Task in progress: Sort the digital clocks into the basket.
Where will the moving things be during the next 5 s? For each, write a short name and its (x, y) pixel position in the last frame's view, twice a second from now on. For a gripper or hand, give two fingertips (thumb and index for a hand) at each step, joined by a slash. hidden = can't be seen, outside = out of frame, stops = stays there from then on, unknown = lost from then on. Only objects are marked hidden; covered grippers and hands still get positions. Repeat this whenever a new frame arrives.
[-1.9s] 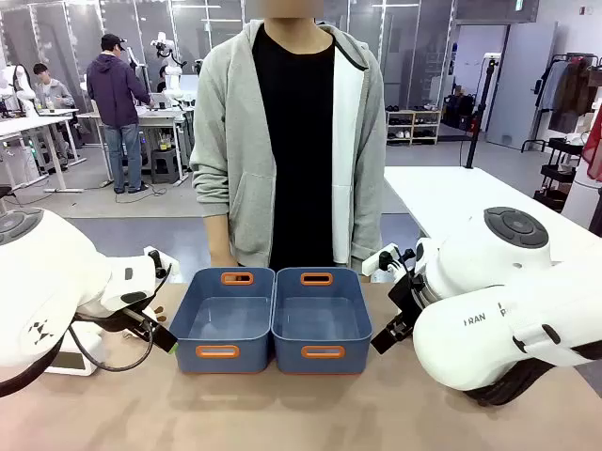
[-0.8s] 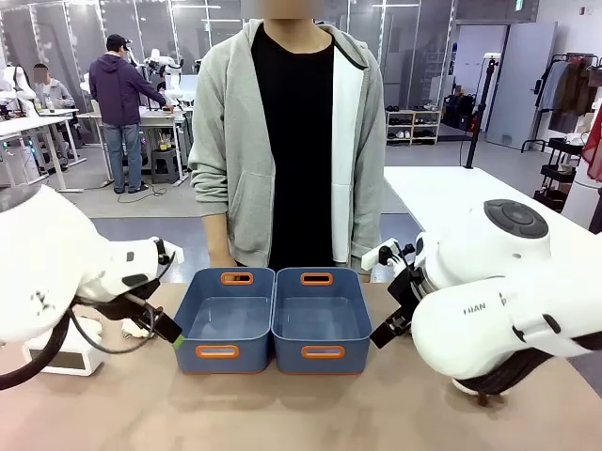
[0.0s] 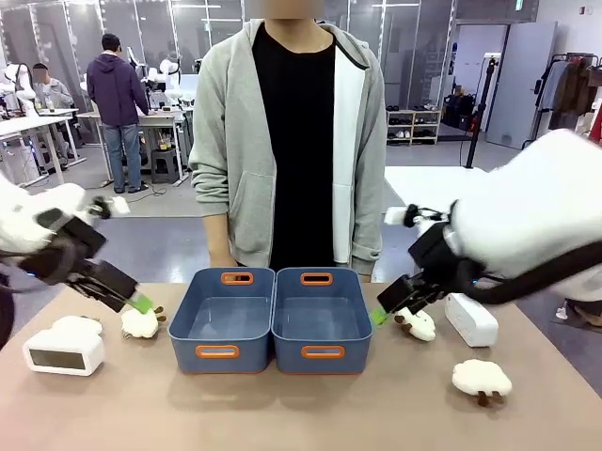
white cloud plush toy: (142, 321) (142, 321) (142, 321) (142, 321) (143, 321) (147, 321) (150, 321) (174, 296) (210, 270) (232, 306) (240, 319)
hand on the left: (237, 280)/(229, 290) (237, 280)/(229, 290) (237, 280)/(229, 290) (238, 280)/(231, 290) (233, 283)/(224, 294) (203, 297)/(188, 314) (173, 312)/(152, 335) (185, 287)/(172, 308) (223, 260)/(209, 281) (249, 290)/(234, 309) (266, 259)/(259, 272)
hand on the right: (358, 284)/(360, 294) (358, 284)/(360, 294) (358, 284)/(360, 294) (359, 283)/(362, 294) (361, 281)/(367, 292) (362, 279)/(367, 289) (363, 277)/(368, 286) (367, 276)/(372, 285) (372, 280)/(378, 288) (372, 277)/(376, 283) (363, 273)/(366, 279)
robot's left gripper: (147, 308)/(124, 305) (21, 258)/(29, 282) outside outside stops
robot's right gripper: (408, 310)/(376, 317) (473, 297)/(460, 273) (565, 306)/(560, 269) (594, 309)/(588, 269) outside/(597, 269) (600, 310)/(596, 269) (600, 310)/(597, 269) (600, 310)/(597, 269) outside/(597, 268) (590, 270)/(548, 257) (542, 308)/(498, 304)

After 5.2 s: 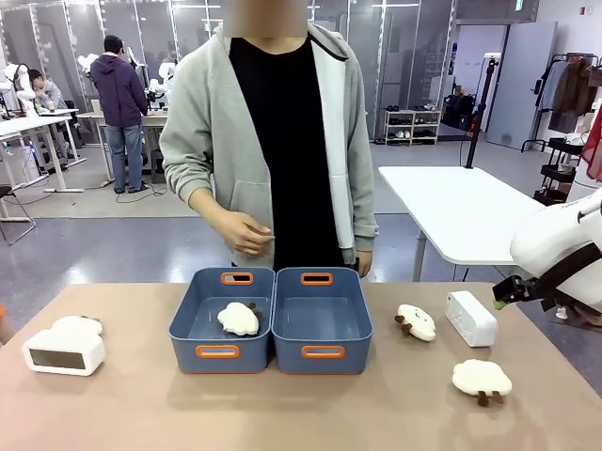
white digital clock: (471, 319) (471, 319) (471, 319) (474, 319) (475, 317) (475, 307) (444, 293) (422, 286) (507, 258) (502, 261) (496, 264)
white cloud plush toy: (416, 322) (416, 322) (416, 322) (416, 322) (416, 322) (416, 322) (416, 323) (411, 320) (381, 300) (322, 313) (264, 326)
hand on the left: (271, 231)/(269, 241) (203, 282)/(196, 293) (237, 277)/(231, 288) (267, 279)/(259, 290) (277, 272)/(269, 286) (274, 272)/(266, 285) (258, 271)/(251, 283) (243, 267)/(236, 281) (244, 269)/(237, 281) (239, 266)/(232, 278) (234, 263)/(228, 274)
hand on the right: (357, 272)/(360, 277) (357, 269)/(360, 276) (358, 276)/(362, 284) (377, 278)/(380, 284) (382, 280)/(386, 289) (384, 279)/(389, 288) (391, 280)/(403, 291) (399, 311)/(416, 328) (369, 289)/(379, 305) (313, 288)/(320, 305) (258, 286)/(261, 305)
robot's right gripper: (541, 308)/(497, 305) (516, 307)/(478, 310) (499, 313)/(465, 318) (471, 326)/(468, 327) (473, 324)/(466, 325) (484, 312)/(465, 312) (436, 300)/(419, 300) (416, 301)/(399, 302) (514, 256)/(499, 257) (534, 259)/(521, 258) (529, 262)/(516, 261)

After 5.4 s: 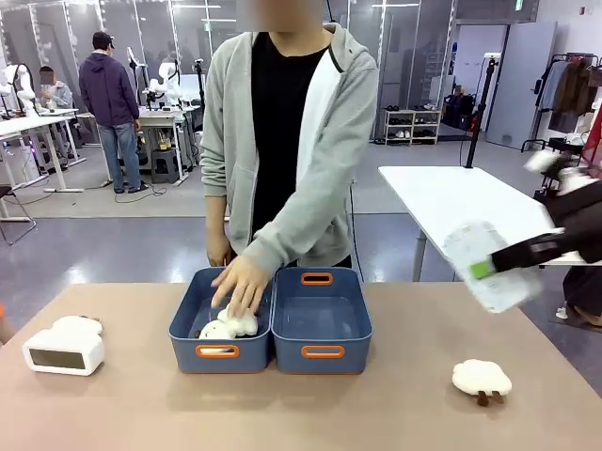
white digital clock: (492, 267) (393, 277) (329, 291) (321, 309) (321, 319) stops
white cloud plush toy: (77, 328) (77, 328) (77, 328) (77, 328) (77, 328) (77, 328) (77, 328) (77, 328) (77, 328) (77, 328) (106, 319)
hand on the left: (230, 260)/(224, 272) (256, 270)/(249, 282) (261, 278)/(253, 290) (235, 281)/(228, 292) (237, 281)/(229, 292) (262, 274)/(254, 287) (266, 272)/(258, 285) (253, 270)/(245, 283) (177, 274)/(170, 282) (83, 284)/(62, 292) (120, 295)/(94, 302)
hand on the right: (214, 285)/(214, 305) (323, 278)/(325, 291) (380, 273)/(383, 281) (357, 270)/(361, 277) (360, 272)/(364, 281) (368, 282)/(373, 290) (373, 286)/(378, 295) (367, 288)/(372, 297) (347, 288)/(351, 298) (341, 283)/(345, 293) (340, 281)/(344, 291)
robot's right gripper: (489, 270)/(475, 272) (379, 289)/(364, 294) (321, 292)/(305, 296) (327, 310)/(309, 316) (335, 307)/(308, 316) (335, 304)/(306, 313) (335, 305)/(306, 314) (334, 300)/(305, 309) (365, 267)/(339, 260) (452, 286)/(443, 258) (572, 310)/(584, 271)

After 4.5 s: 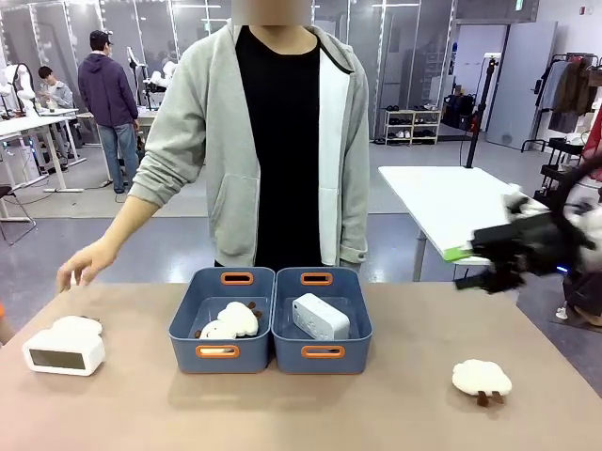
white cloud plush toy: (77, 328) (106, 319) (145, 303) (161, 276) (231, 273) (249, 315) (251, 303) stops
hand on the left: (83, 284)/(62, 292) (120, 295)/(94, 302) (164, 298)/(133, 302) (174, 270)/(150, 276) (244, 256)/(220, 279) (261, 305)/(248, 318) (264, 239)/(261, 250) (202, 278)/(192, 289) (230, 279)/(222, 290) (252, 275)/(243, 287) (276, 270)/(269, 282)
hand on the right: (341, 283)/(345, 293) (340, 281)/(344, 291) (341, 279)/(345, 289) (347, 281)/(351, 290) (357, 283)/(359, 292) (365, 278)/(369, 285) (366, 277)/(369, 283) (358, 271)/(360, 277) (364, 272)/(367, 280) (376, 278)/(379, 286) (394, 284)/(399, 292)
robot's left gripper: outside outside outside outside outside outside (23, 341)/(19, 319) outside/(20, 288) outside/(17, 294) (10, 355)/(40, 318) (46, 351)/(70, 319)
robot's right gripper: (452, 286)/(443, 258) (572, 310)/(584, 271) (578, 313)/(591, 274) stops

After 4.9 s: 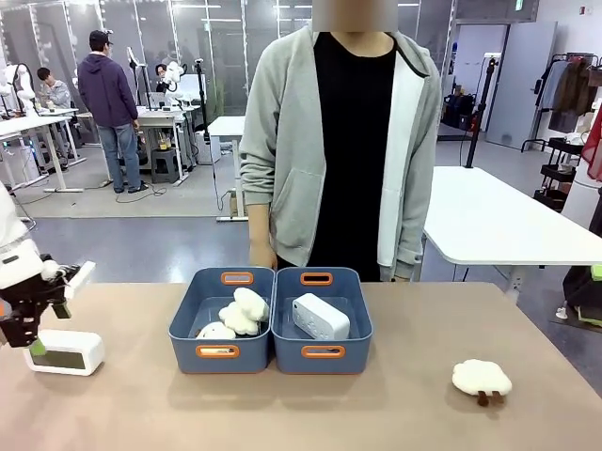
white digital clock: (64, 352) (64, 352) (64, 351) (55, 346) (35, 324) (63, 291) hidden hidden hidden (156, 240) (241, 273)
white cloud plush toy: (482, 380) (482, 380) (482, 380) (463, 365) (392, 284) (261, 285) (228, 308) (226, 317) stops
hand on the left: (276, 271)/(268, 283) (278, 267)/(271, 280) (278, 263)/(270, 272) (275, 257)/(268, 264) (265, 260)/(258, 267) (243, 258)/(235, 267) (236, 259)/(228, 269) (245, 264)/(237, 274) (260, 271)/(252, 282) (269, 277)/(261, 289) (251, 278)/(243, 289)
hand on the right: (391, 286)/(395, 294) (403, 277)/(413, 281) (427, 315)/(454, 329) (436, 348)/(466, 371) (384, 266)/(394, 295) (254, 267)/(251, 297) (221, 264)/(215, 288) (259, 262)/(255, 280) (325, 266)/(325, 278) (377, 268)/(380, 276) (374, 266)/(378, 273)
robot's left gripper: (39, 352)/(64, 319) (59, 355)/(83, 324) (71, 363)/(78, 355) (58, 364)/(72, 347) (31, 343)/(37, 328) (90, 305)/(94, 289) outside outside (40, 268)/(40, 247) (188, 255)/(196, 232) (279, 285)/(292, 264)

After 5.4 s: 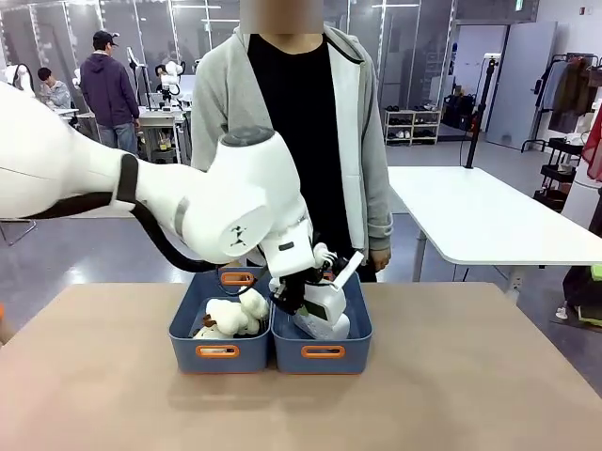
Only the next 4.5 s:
white digital clock: (309, 300) (308, 305) (308, 310) (309, 316) (314, 322) (318, 326) stops
hand on the left: (236, 279)/(229, 289) (248, 276)/(240, 287) (260, 273)/(251, 285) (266, 271)/(257, 283) (248, 275)/(240, 286) (233, 277)/(226, 288) (236, 277)/(229, 287) (240, 276)/(233, 286) (242, 274)/(234, 285) (243, 272)/(236, 283)
hand on the right: (372, 265)/(376, 272) (373, 271)/(378, 278) (374, 276)/(379, 284) (374, 281)/(378, 290) (365, 281)/(369, 290) (357, 281)/(360, 290) stops
robot's left gripper: (304, 312)/(318, 293) (309, 312)/(323, 296) (303, 318)/(326, 292) (301, 314)/(326, 285) (298, 315)/(323, 285) (299, 315)/(323, 285) (299, 314)/(323, 284) (282, 295)/(295, 261) (247, 299)/(248, 269) (148, 311)/(167, 295)

